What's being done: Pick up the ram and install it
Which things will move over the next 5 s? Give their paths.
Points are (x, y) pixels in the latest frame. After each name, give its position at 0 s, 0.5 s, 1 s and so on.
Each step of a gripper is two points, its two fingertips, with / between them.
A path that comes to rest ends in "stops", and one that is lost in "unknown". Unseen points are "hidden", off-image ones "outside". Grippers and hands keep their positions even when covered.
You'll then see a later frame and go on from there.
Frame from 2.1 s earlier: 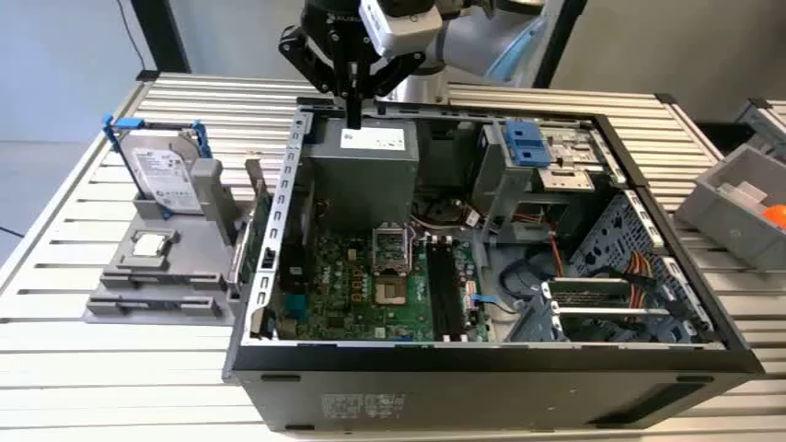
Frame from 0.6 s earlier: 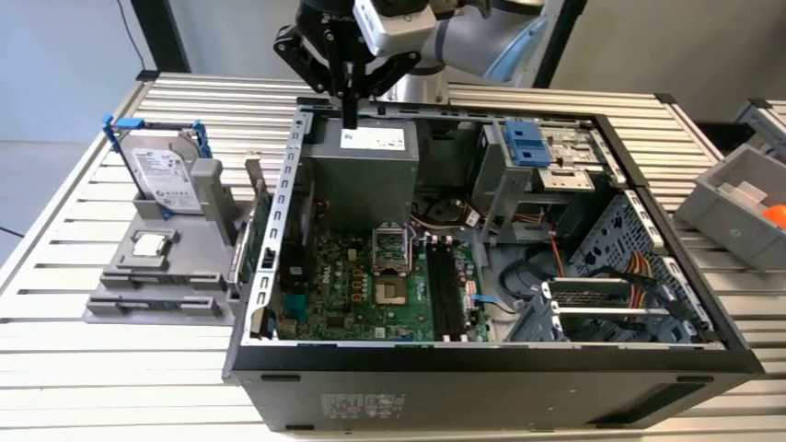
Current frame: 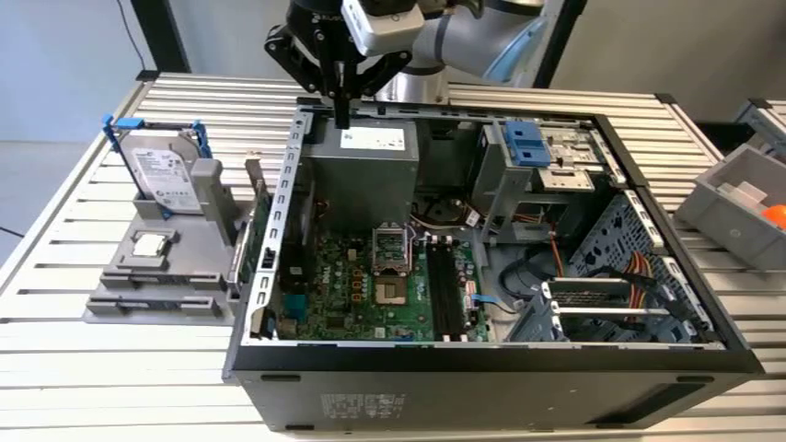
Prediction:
gripper: (345, 124)/(345, 124) (338, 123)/(338, 123) (332, 123)/(332, 123) (327, 123)/(327, 123) (321, 123)/(321, 123) (315, 122)/(315, 122) (310, 122)/(310, 122) (304, 122)/(304, 122) (299, 122)/(299, 122) (294, 122)/(294, 122) (289, 122)/(289, 122)

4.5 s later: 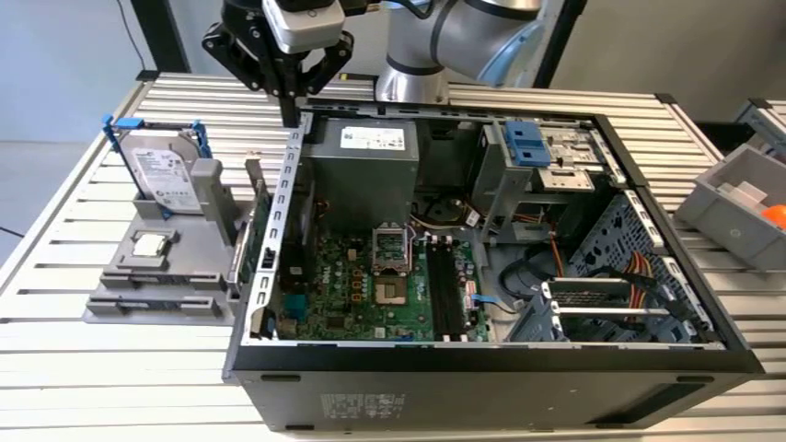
gripper: (294, 122)/(294, 122) (289, 122)/(289, 122) (284, 121)/(284, 121) (279, 121)/(279, 121) (274, 121)/(274, 121) (266, 121)/(266, 121) (257, 120)/(257, 120) (247, 120)/(247, 120) (239, 120)/(239, 120) (233, 120)/(233, 120) (226, 119)/(226, 119)

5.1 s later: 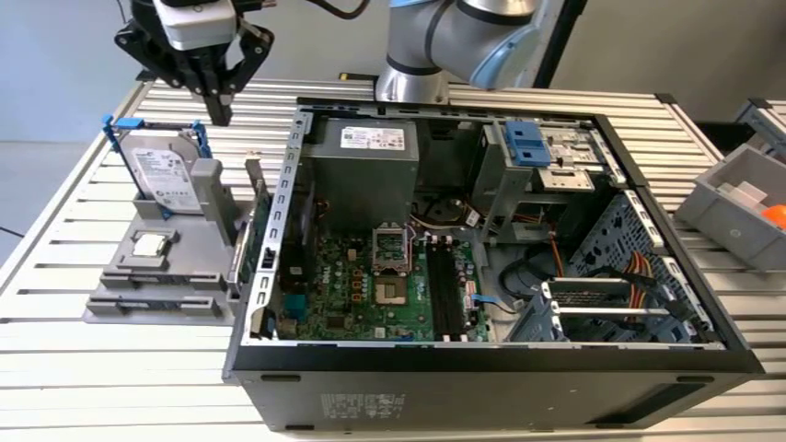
gripper: (224, 119)/(224, 119) (216, 119)/(216, 119) (209, 119)/(209, 119) (201, 119)/(201, 119) (193, 118)/(193, 118) (183, 118)/(183, 118) (174, 118)/(174, 118) (166, 117)/(166, 117) (157, 117)/(157, 117) (149, 117)/(149, 117) (143, 116)/(143, 116)

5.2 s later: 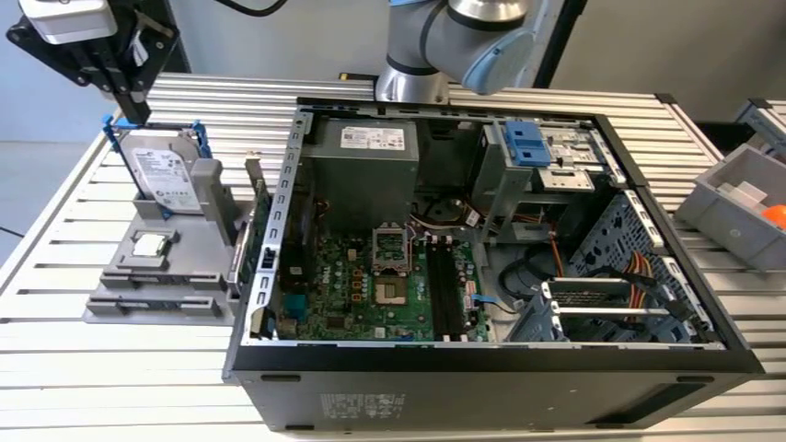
gripper: (141, 116)/(141, 116) (140, 116)/(140, 116) (139, 116)/(139, 116) (139, 116)/(139, 116) (136, 121)/(136, 121) (131, 129)/(131, 129) (125, 134)/(125, 134) (118, 141)/(118, 141) (113, 150)/(113, 150) (107, 159)/(107, 159) (103, 167)/(103, 167)

